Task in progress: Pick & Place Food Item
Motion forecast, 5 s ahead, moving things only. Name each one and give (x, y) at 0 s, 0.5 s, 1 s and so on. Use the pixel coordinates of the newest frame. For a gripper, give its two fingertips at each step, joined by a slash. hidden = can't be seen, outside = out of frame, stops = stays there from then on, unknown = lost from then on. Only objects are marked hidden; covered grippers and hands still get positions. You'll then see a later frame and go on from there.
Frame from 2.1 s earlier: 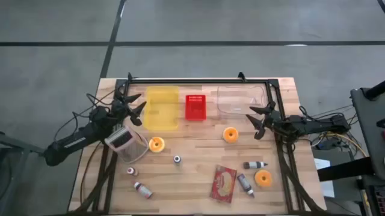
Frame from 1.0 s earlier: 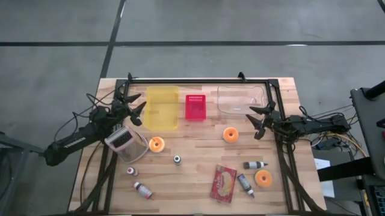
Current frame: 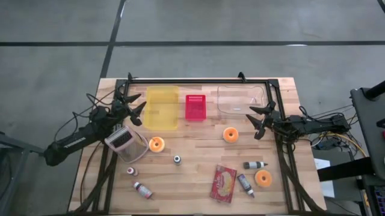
robot's left gripper: (141, 94)/(146, 102) (141, 94)/(146, 102) (141, 94)/(146, 102) (141, 94)/(146, 102) (140, 93)/(145, 101) (133, 86)/(138, 96) (141, 87)/(145, 96) (144, 95)/(146, 105) (150, 102)/(151, 113) (154, 106)/(155, 117) (158, 108)/(159, 119)

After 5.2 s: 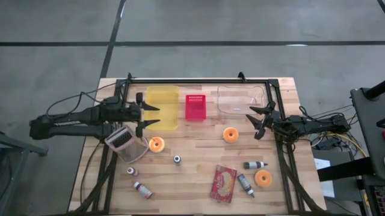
robot's left gripper: (160, 110)/(160, 120) (164, 117)/(164, 127) (164, 121)/(165, 131) (165, 121)/(165, 132) (163, 123)/(163, 134) (165, 129)/(165, 141) (163, 139)/(164, 151) (159, 150)/(160, 162) (149, 157)/(151, 169) (148, 167)/(148, 180) (144, 165)/(146, 176)

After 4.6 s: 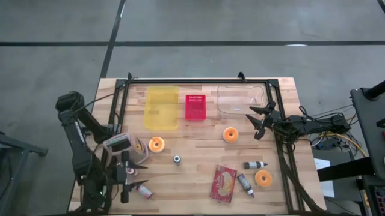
robot's left gripper: (148, 168)/(148, 181) (142, 165)/(145, 176) (137, 170)/(140, 179) (129, 169)/(134, 177) (127, 170)/(133, 178) (128, 168)/(134, 175) (129, 168)/(135, 175) (130, 169)/(135, 174) (131, 170)/(134, 174) (131, 170)/(134, 174) (133, 173)/(136, 177)

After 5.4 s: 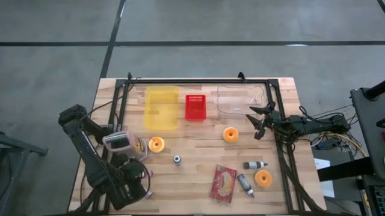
small bottle with red cap: (143, 175) (153, 154) (163, 134) (169, 119) (170, 113) (169, 111) (167, 109) (165, 100) (165, 97) (166, 97) hidden
robot's left gripper: (141, 172)/(143, 177) (149, 160)/(151, 166) (155, 138)/(158, 144) (169, 111)/(171, 116) (171, 104)/(173, 109) (165, 109)/(168, 113) (161, 107)/(164, 110) (161, 98)/(164, 101) (160, 93)/(163, 95) (159, 90)/(162, 93) (165, 90)/(167, 93)

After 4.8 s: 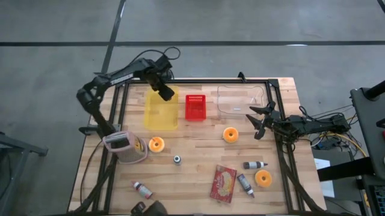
robot's left gripper: (162, 91)/(165, 94) (166, 90)/(169, 93) (165, 94)/(168, 97) (165, 94)/(169, 98) (164, 94)/(168, 99) (165, 92)/(170, 97) (173, 101)/(175, 109) (179, 119)/(178, 128) (177, 136)/(174, 145) (179, 146)/(175, 155) (177, 154)/(173, 163)

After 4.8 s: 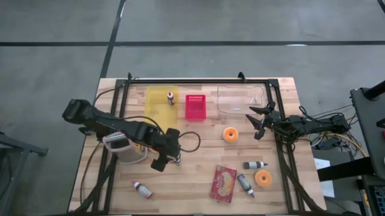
small bottle with dark cap: (177, 160) (177, 160) (177, 160) (177, 160) (177, 160) (177, 160) (179, 156) (179, 148) (177, 128) (173, 111) (170, 104)
robot's left gripper: (178, 150)/(174, 159) (178, 154)/(174, 163) (179, 153)/(175, 162) (180, 152)/(176, 161) (180, 153)/(177, 161) (179, 154)/(177, 159) (180, 154)/(178, 159) (181, 143)/(181, 148) (175, 122)/(176, 127) (170, 107)/(173, 111) (165, 105)/(168, 108)

